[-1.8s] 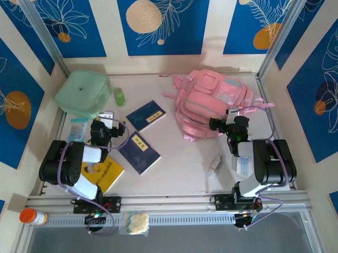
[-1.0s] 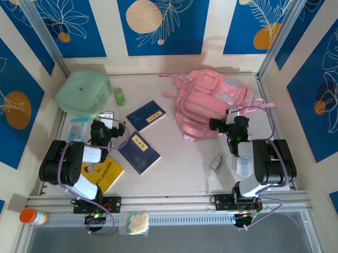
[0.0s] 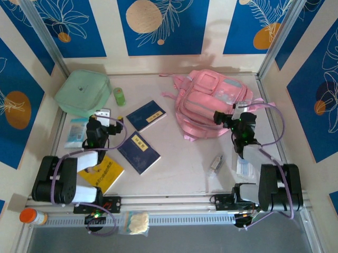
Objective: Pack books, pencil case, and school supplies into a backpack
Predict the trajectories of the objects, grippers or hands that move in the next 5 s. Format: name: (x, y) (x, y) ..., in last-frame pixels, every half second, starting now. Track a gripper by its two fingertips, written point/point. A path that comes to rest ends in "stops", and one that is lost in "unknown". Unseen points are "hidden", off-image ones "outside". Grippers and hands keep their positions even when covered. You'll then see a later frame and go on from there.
pink backpack: (212, 103) (212, 103) (212, 103) (212, 103) (212, 103) (205, 105) (196, 108) (191, 109) (191, 109) (194, 108) (201, 104)
small navy notebook: (146, 116) (146, 116) (146, 116) (146, 116) (146, 116) (142, 116) (136, 117) (132, 117) stops
left gripper: (120, 118)/(121, 125) (117, 115)/(118, 123) (128, 121)/(129, 127) (152, 130)/(152, 137) (168, 131)/(168, 138) (169, 130)/(169, 137) (167, 129)/(167, 136) (173, 130)/(173, 137) (186, 133)/(185, 140) (187, 128)/(187, 133) (182, 114)/(182, 118)
right gripper: (216, 113)/(215, 121) (227, 111)/(231, 121) (217, 119)/(226, 130) (210, 125)/(221, 140) (213, 122)/(219, 131) (205, 124)/(209, 130) (193, 128)/(196, 132) (200, 123)/(205, 130) (219, 117)/(226, 126) (220, 120)/(224, 125) (221, 118)/(223, 122)

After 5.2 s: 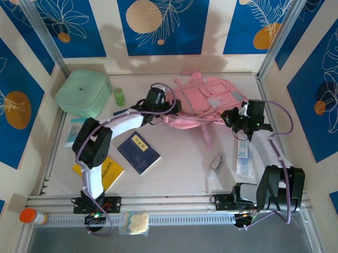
pink backpack: (204, 102) (201, 104) (199, 105) (198, 105) (198, 105) (198, 105) stops
left gripper: (180, 108)/(180, 111) (181, 108)/(180, 115) (205, 137)/(202, 144) (214, 135)/(212, 142) (216, 132)/(213, 138) (214, 129)/(212, 135) (212, 128)/(210, 133) (210, 129)/(208, 133) (215, 127)/(213, 131) (219, 125)/(217, 129) (221, 124)/(220, 128)

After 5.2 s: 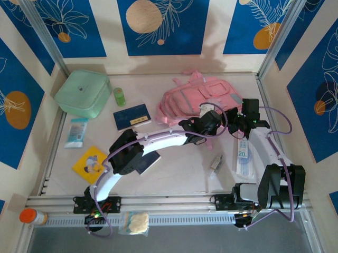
pink backpack: (200, 103) (201, 103) (202, 104) (203, 103) (203, 103) (205, 100) (206, 100) (206, 100) (206, 101) (204, 103) (198, 106)
left gripper: (222, 123)/(220, 127) (221, 123)/(220, 126) (215, 125)/(213, 128) (214, 125)/(213, 128) (212, 125)/(210, 128) (201, 126)/(200, 129) (199, 125)/(198, 128) (201, 124)/(200, 127) (199, 125)/(196, 128) (187, 128)/(186, 131) (187, 129)/(186, 132)
right gripper: (221, 118)/(223, 122) (222, 118)/(224, 122) (222, 119)/(224, 123) (222, 118)/(224, 122) (221, 118)/(223, 123) (225, 111)/(228, 118) (214, 114)/(217, 125) (202, 120)/(205, 133) (205, 120)/(208, 127) (211, 116)/(216, 124) (205, 121)/(214, 136)

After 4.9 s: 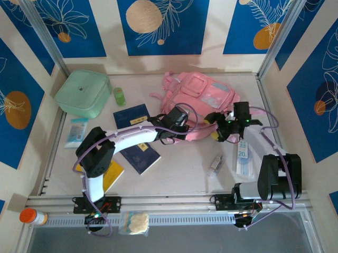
left gripper: (188, 129)/(187, 132) (184, 129)/(183, 132) (180, 129)/(179, 132) (179, 127)/(178, 131) (182, 123)/(180, 129) (179, 125)/(178, 128) (172, 120)/(172, 123) (167, 113)/(166, 116) (165, 110)/(165, 115) (164, 108)/(163, 115) (141, 119)/(139, 125)
right gripper: (205, 121)/(214, 137) (206, 120)/(214, 133) (207, 120)/(215, 128) (203, 120)/(209, 128) (190, 120)/(195, 135) (189, 128)/(192, 134) (195, 127)/(198, 132) (196, 126)/(200, 132) (192, 126)/(199, 133) (188, 126)/(197, 134) (175, 129)/(186, 137)

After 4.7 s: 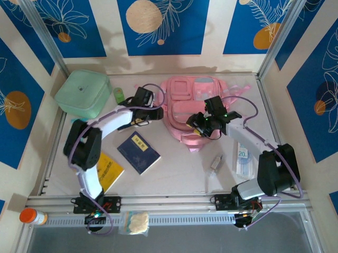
large navy notebook: (139, 153) (139, 153) (139, 153) (139, 153) (139, 153) (143, 152) (148, 152) stops
yellow book: (98, 170) (98, 170) (98, 170) (98, 170) (100, 169) (111, 163) (119, 160) (120, 160) (119, 160) (117, 161) (116, 161)
left gripper: (163, 110)/(163, 117) (127, 124)/(124, 131) (95, 139)/(90, 146) (86, 156)/(82, 164) (94, 158)/(88, 165) (103, 150)/(98, 158) (109, 146)/(104, 153) (108, 150)/(104, 156) (107, 153)/(103, 159) (106, 154)/(102, 160) (105, 155)/(101, 162)
right gripper: (186, 124)/(197, 133) (168, 133)/(178, 139) (152, 139)/(162, 143) (147, 140)/(157, 144) (147, 142)/(157, 145) (145, 142)/(154, 145) (132, 148)/(141, 152) (125, 152)/(135, 155) (122, 153)/(133, 156) (120, 154)/(131, 157) (117, 154)/(129, 157)

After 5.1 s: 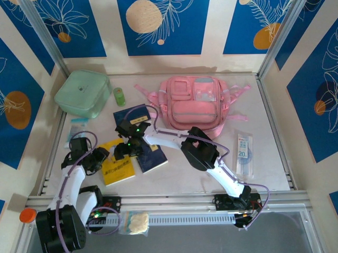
yellow book: (116, 161) (116, 161) (115, 161) (115, 156) (115, 151) (117, 142) (134, 130) (151, 119) (165, 110) (169, 107) (179, 104)
left gripper: (106, 155)/(101, 161) (106, 155)/(102, 162) (106, 155)/(102, 162) (104, 146)/(99, 153) (101, 136)/(97, 143) (102, 125)/(98, 132) (121, 121)/(117, 128) (140, 116)/(136, 123) (156, 112)/(152, 118) (159, 111)/(158, 114) (168, 108)/(167, 110)
right gripper: (116, 154)/(128, 157) (115, 154)/(126, 157) (117, 152)/(124, 154) (118, 148)/(124, 150) (120, 144)/(125, 147) (126, 135)/(129, 138) (145, 125)/(147, 128) (163, 115)/(165, 119) (179, 107)/(181, 111) (183, 107)/(187, 113) (188, 110)/(198, 125)

